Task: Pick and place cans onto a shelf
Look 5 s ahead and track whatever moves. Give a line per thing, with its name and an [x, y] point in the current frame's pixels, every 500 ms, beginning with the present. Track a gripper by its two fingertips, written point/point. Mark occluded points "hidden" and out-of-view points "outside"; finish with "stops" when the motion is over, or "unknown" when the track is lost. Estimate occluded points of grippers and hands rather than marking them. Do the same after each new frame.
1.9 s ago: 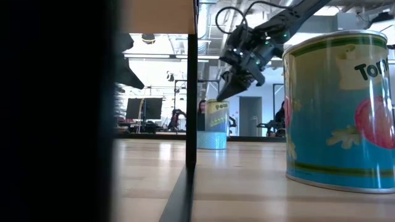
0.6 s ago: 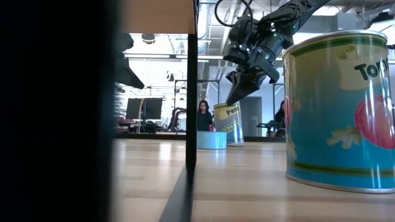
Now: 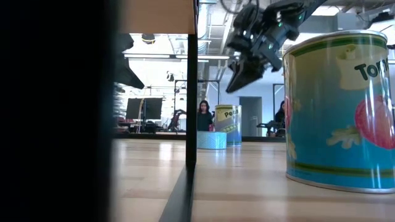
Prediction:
left gripper: [144, 86]/[141, 88] [150, 72]/[148, 73] outside outside outside outside outside outside outside outside outside
right gripper: [226, 91]/[229, 93] [241, 70]/[243, 72] [245, 64]/[247, 66] [246, 55]/[247, 57] [247, 43]/[248, 46] [249, 30]/[250, 33] [250, 27]/[251, 30] stops

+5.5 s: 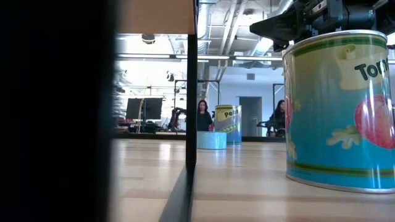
right gripper: [250, 27]/[251, 30] [250, 27]/[251, 30] [250, 27]/[251, 30] [250, 27]/[251, 30] [250, 27]/[251, 30] [250, 27]/[251, 30] [250, 27]/[252, 30] [251, 26]/[252, 29] [251, 26]/[252, 29] [252, 26]/[253, 29] [246, 45]/[248, 48]

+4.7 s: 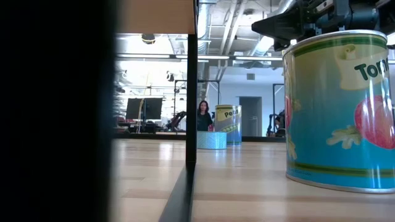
peas can: [228, 126] [228, 126] [228, 126] [218, 126] [221, 110] [200, 14] hidden hidden hidden hidden hidden
left gripper: outside outside [138, 51]/[136, 53] [135, 57]/[134, 60] [128, 57]/[127, 60] outside outside outside outside outside outside
right gripper: [252, 26]/[253, 29] [243, 58]/[245, 60] [234, 90]/[236, 92] [220, 110]/[223, 110] [217, 88]/[220, 89] outside outside outside outside outside outside

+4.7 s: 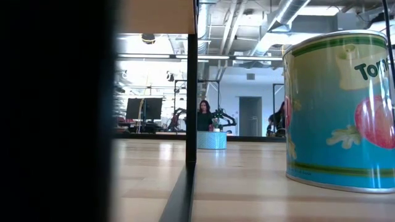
right gripper: outside outside outside [271, 18]/[275, 18] [315, 49]/[318, 51] [322, 74]/[327, 75] [330, 99]/[336, 99] [327, 86]/[332, 86] [322, 27]/[327, 27] outside outside

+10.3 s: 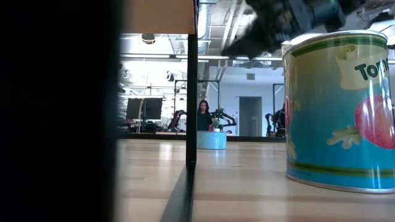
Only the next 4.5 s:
short light blue can: [211, 140] [211, 140] [211, 140] [211, 140] [211, 140] [208, 139] [196, 106] hidden hidden hidden
left gripper: outside outside [139, 95]/[137, 97] [177, 103]/[174, 105] [200, 122]/[196, 126] [206, 132]/[202, 136] [195, 99]/[192, 103] outside outside outside
right gripper: [221, 52]/[223, 55] [230, 72]/[232, 75] [237, 87]/[239, 90] [230, 94]/[232, 96] [230, 98]/[232, 101] [230, 95]/[232, 97] [239, 90]/[240, 93] [245, 88]/[247, 90] [246, 85]/[248, 88] [244, 84]/[246, 87]

